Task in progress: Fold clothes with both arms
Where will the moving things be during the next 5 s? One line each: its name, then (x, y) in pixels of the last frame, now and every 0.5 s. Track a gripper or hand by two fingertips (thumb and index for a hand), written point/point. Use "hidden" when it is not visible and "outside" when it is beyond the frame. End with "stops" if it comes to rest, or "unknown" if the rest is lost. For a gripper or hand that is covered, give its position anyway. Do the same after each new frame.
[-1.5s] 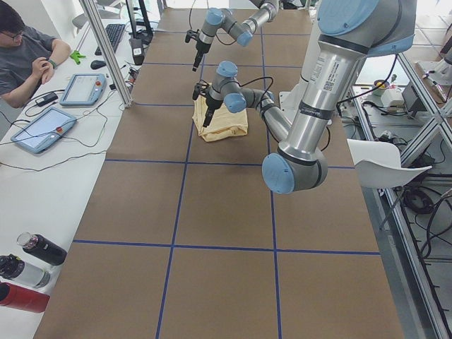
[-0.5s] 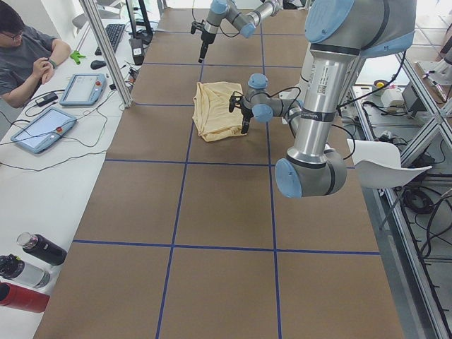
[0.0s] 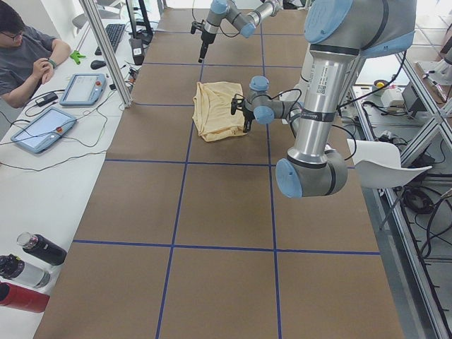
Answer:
pale yellow shirt: (220, 111) (213, 115) (207, 120) (200, 124) (189, 127) stops
robot's left gripper: (244, 132)/(245, 128) (244, 130)/(244, 130) (226, 131)/(226, 131) (188, 139)/(188, 139) (152, 132)/(152, 132) (143, 136)/(147, 131) (147, 143)/(156, 131) (148, 143)/(157, 131) stops
robot's right gripper: (201, 63)/(202, 55) (201, 63)/(202, 55) (201, 64)/(202, 56) (201, 64)/(202, 56) (201, 64)/(203, 56) (200, 71)/(202, 63) (194, 93)/(200, 85) (200, 106)/(205, 99) (203, 109)/(207, 103) stops

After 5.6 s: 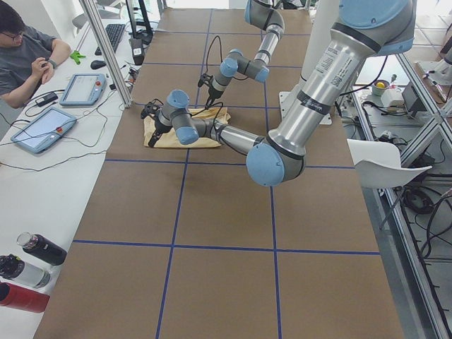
pale yellow shirt: (186, 129) (187, 127) (201, 117) (206, 113) (208, 110) stops
robot's right gripper: (207, 109)/(207, 109) (208, 105)/(208, 105) (216, 93)/(216, 93) (226, 88)/(226, 88) (228, 88)/(229, 85) (224, 97)/(225, 87) (227, 100)/(227, 91) (227, 98)/(227, 95) (227, 95)/(227, 95) (229, 88)/(229, 88) (228, 87)/(228, 83)

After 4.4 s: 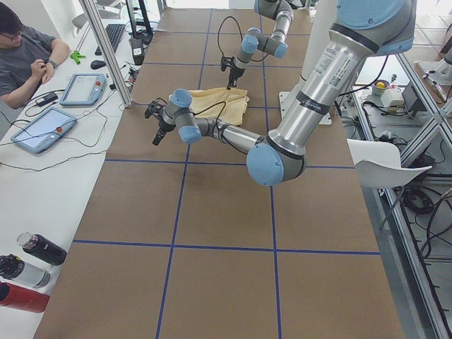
robot's left gripper: (155, 144)/(163, 131) (156, 144)/(164, 131) (164, 134)/(171, 120) (200, 116)/(205, 102) (234, 119)/(236, 106) (239, 125)/(239, 113) (238, 125)/(238, 115) (238, 125)/(238, 117) (238, 125)/(239, 117) (241, 125)/(241, 118) (242, 120)/(242, 120)
robot's right gripper: (229, 89)/(229, 89) (229, 87)/(229, 86) (223, 80)/(223, 72) (227, 70)/(227, 61) stops

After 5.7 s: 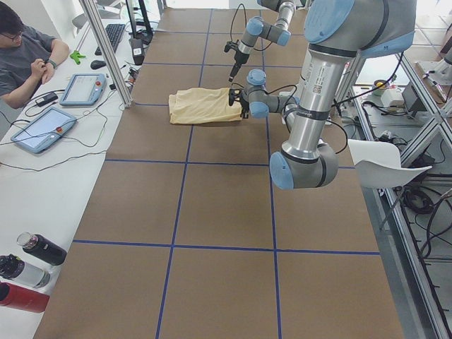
pale yellow shirt: (206, 106) (206, 106) (206, 106) (206, 106) (206, 106) (206, 106) (207, 106) (208, 105) (216, 102) (230, 99) (227, 101)
robot's left gripper: (242, 117)/(242, 116) (242, 116)/(242, 116) (242, 116)/(242, 116) (242, 117)/(242, 116) (242, 117)/(242, 116) (242, 117)/(242, 116) (242, 116)/(242, 116) (242, 113)/(242, 113) (249, 104)/(248, 104) (268, 93)/(268, 93) (261, 92)/(260, 92)
robot's right gripper: (231, 82)/(235, 76) (229, 91)/(233, 83) (229, 93)/(231, 87) (229, 94)/(231, 88) (229, 95)/(231, 91) (230, 96)/(232, 92) (231, 95)/(231, 95) (232, 94)/(232, 94) (239, 87)/(239, 87) (257, 76)/(257, 76) (249, 75)/(249, 74)

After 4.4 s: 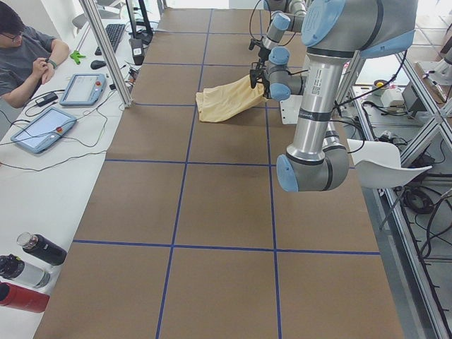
pale yellow shirt: (230, 99) (228, 101) (226, 102) (223, 103) (219, 104) (217, 104) (217, 104) stops
human hand on the left: (43, 58)/(48, 62) (41, 59)/(46, 63) (39, 60)/(43, 64) (39, 65)/(44, 69) (39, 72)/(46, 76) (36, 76)/(42, 80) (31, 85)/(36, 89) (29, 94)/(34, 97) (28, 95)/(33, 98) outside outside
human hand on the right: (43, 73)/(41, 83) (43, 73)/(41, 83) (43, 73)/(41, 83) (43, 73)/(41, 82) (43, 73)/(42, 82) (42, 75)/(42, 83) (42, 76)/(42, 84) (42, 76)/(42, 84) (42, 76)/(42, 83) (45, 72)/(46, 79) (50, 65)/(52, 70)
robot's left gripper: (265, 96)/(265, 95) (266, 92)/(266, 92) (243, 93)/(243, 93) (225, 99)/(225, 98) (213, 105)/(213, 104) (205, 108)/(206, 101) (197, 111)/(203, 99) stops
robot's right gripper: (254, 79)/(254, 79) (254, 74)/(254, 74) (236, 73)/(236, 73) (222, 74)/(222, 74) (208, 80)/(209, 80) (198, 81)/(200, 78) (210, 84)/(212, 76) (224, 97)/(225, 93) (216, 100)/(216, 100) (195, 98)/(195, 98) (185, 93)/(185, 93)

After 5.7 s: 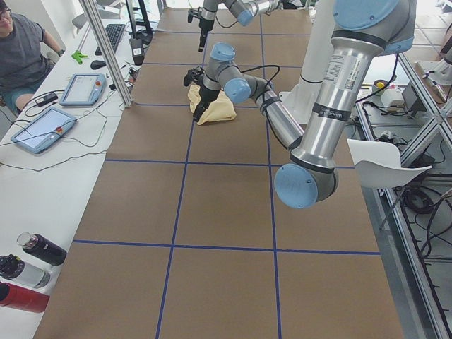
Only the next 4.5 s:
human hand on the left: outside outside outside outside outside (42, 73)/(47, 78) (52, 72)/(56, 77) (67, 70)/(72, 74) (68, 66)/(74, 71) (69, 63)/(76, 69)
human hand on the right: (59, 54)/(61, 58) outside outside outside outside (68, 35)/(73, 35) (65, 37)/(70, 38) (61, 41)/(64, 45) (55, 53)/(57, 57) (52, 61)/(51, 65)
robot's left gripper: (197, 120)/(205, 109) (178, 153)/(192, 140) (174, 208)/(187, 189) (195, 249)/(205, 225) (207, 247)/(215, 222) (201, 243)/(209, 218) (203, 247)/(211, 221) stops
robot's right gripper: (200, 54)/(202, 46) (215, 19)/(214, 11) (230, 3)/outside (235, 2)/outside stops

